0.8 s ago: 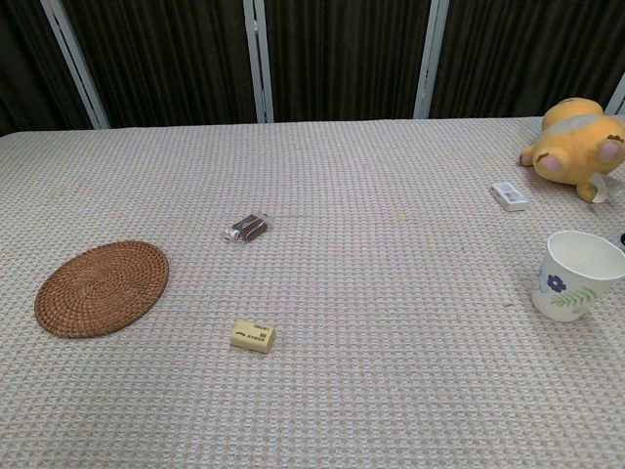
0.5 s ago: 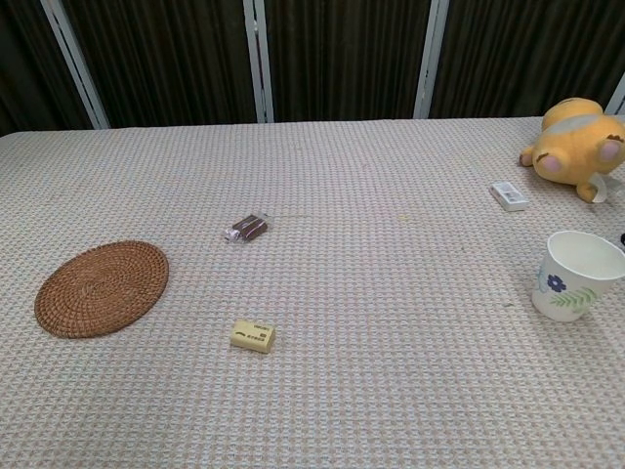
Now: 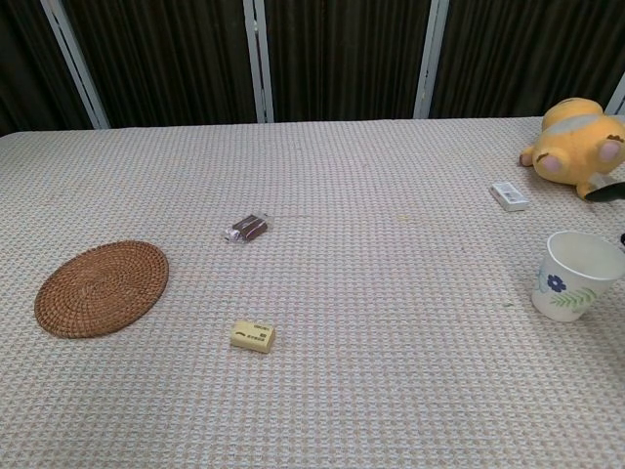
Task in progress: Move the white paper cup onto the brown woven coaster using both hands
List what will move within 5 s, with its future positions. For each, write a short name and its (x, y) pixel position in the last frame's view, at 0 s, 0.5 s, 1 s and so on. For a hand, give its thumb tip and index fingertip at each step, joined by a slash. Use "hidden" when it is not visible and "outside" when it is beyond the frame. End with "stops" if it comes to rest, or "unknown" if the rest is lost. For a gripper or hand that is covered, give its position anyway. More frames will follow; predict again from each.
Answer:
white paper cup with floral print: (573, 277) (573, 277) (552, 263) (442, 237) (337, 237) (317, 247) (319, 248) (319, 248) (319, 248) (318, 244) (286, 204)
left robot hand: outside outside outside outside outside outside (143, 192)/(215, 64) (229, 224)/(304, 119) (292, 261)/(359, 186) (299, 261)/(345, 204) (268, 219)/(306, 166)
right robot hand: (623, 311)/(585, 197) (607, 317)/(529, 203) (565, 278)/(515, 214) (447, 243)/(409, 200) (366, 259)/(303, 187) (445, 240)/(368, 127) outside outside outside outside outside

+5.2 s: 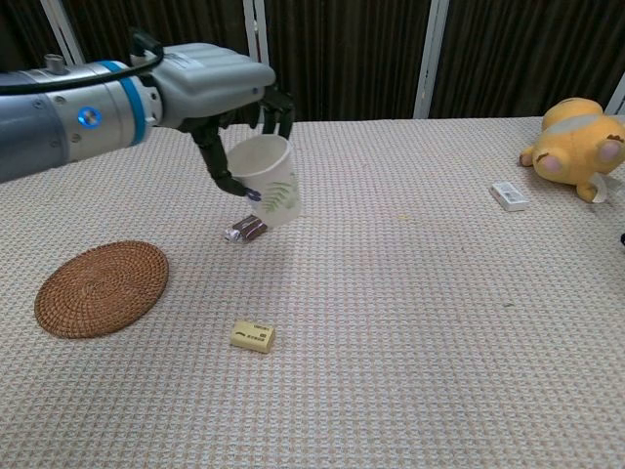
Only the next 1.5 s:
white paper cup with floral print: (266, 180) (86, 231) (90, 246) (92, 252)
left robot hand: (246, 192)/(284, 138) (61, 242)/(104, 192) (57, 253)/(127, 173) outside

